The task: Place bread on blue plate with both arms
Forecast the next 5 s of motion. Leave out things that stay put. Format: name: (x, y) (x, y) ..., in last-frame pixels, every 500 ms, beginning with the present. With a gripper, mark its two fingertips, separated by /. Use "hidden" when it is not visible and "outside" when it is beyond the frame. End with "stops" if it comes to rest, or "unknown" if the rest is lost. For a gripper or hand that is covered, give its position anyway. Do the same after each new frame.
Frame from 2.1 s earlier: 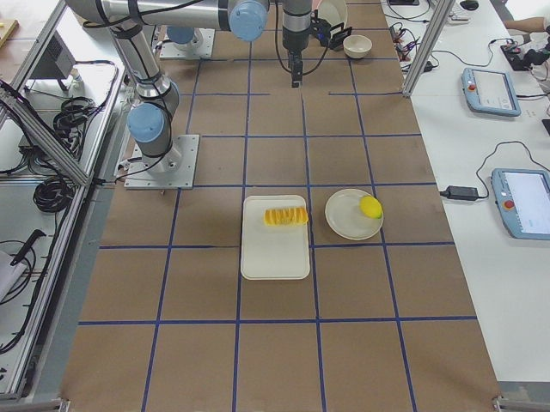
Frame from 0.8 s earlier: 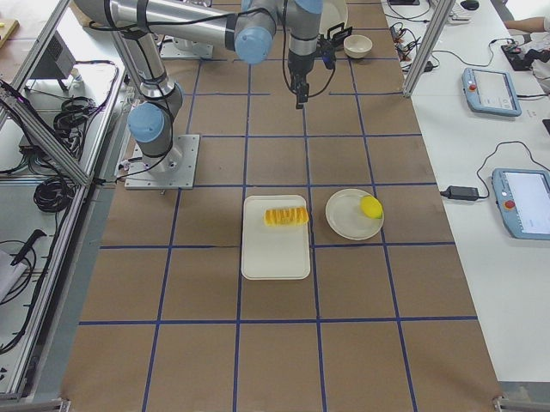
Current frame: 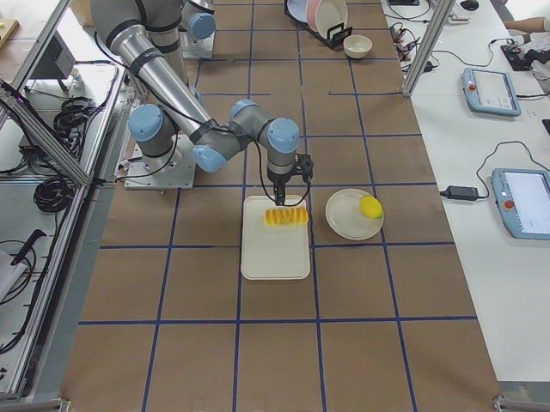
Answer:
yellow ridged bread: (286, 216) (286, 216) (287, 216) (287, 214) (288, 213) (297, 176) (301, 130) (293, 96) (290, 81) (294, 83) (298, 84)
blue plate: (301, 7) (301, 7) (301, 7) (301, 7) (301, 7) hidden hidden hidden (307, 19) (309, 39) (311, 58)
robot's left gripper: outside outside/(309, 4) (312, 2)/(310, 5) (312, 0)/(312, 1) outside outside outside outside (307, 11)/(307, 12) (306, 33)/(306, 33) (303, 40)/(304, 41)
robot's right gripper: (277, 181)/(279, 202) (276, 200)/(276, 222) (278, 205)/(278, 225) (278, 214)/(278, 225) (282, 206)/(282, 212) (291, 178)/(291, 181) (291, 122)/(292, 125) (280, 87)/(281, 89) (281, 81)/(282, 83) (286, 83)/(287, 85) (290, 85)/(290, 87)

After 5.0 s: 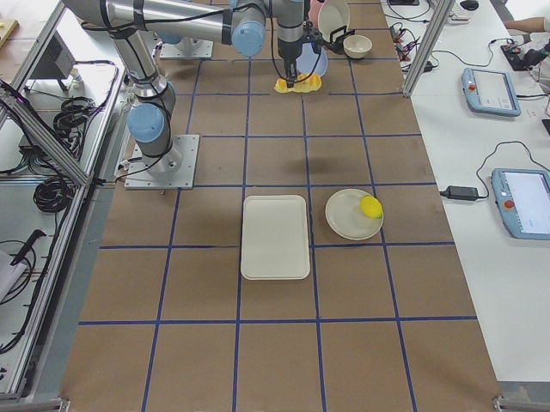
yellow ridged bread: (298, 84) (298, 75) (298, 66) (299, 62) (300, 64) (302, 66) (301, 70) stops
blue plate: (311, 60) (308, 66) (305, 72) stops
robot's left gripper: (302, 40)/(304, 41) (300, 33)/(309, 42) (307, 16)/(309, 27) (308, 4)/(306, 14) outside outside stops
robot's right gripper: (290, 86)/(291, 87) (290, 86)/(291, 87) (293, 71)/(294, 72) (291, 60)/(291, 61) (293, 63)/(294, 65) (294, 69)/(295, 71) (297, 57)/(302, 70) (319, 43)/(322, 59) (334, 54)/(336, 71) (327, 63)/(332, 81) (284, 56)/(288, 75)

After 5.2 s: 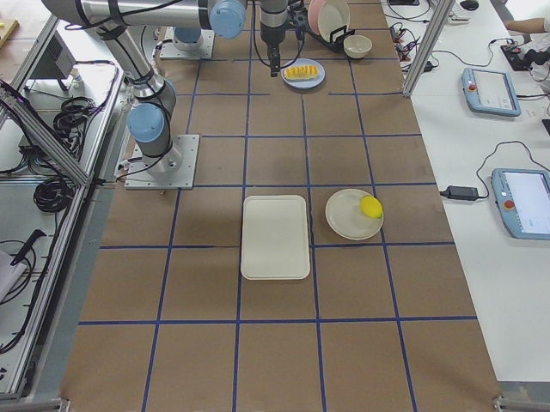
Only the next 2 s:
robot's right gripper: (272, 56)/(275, 76) (273, 57)/(277, 76) (288, 57)/(292, 76) (286, 63)/(289, 81) (284, 66)/(287, 84)

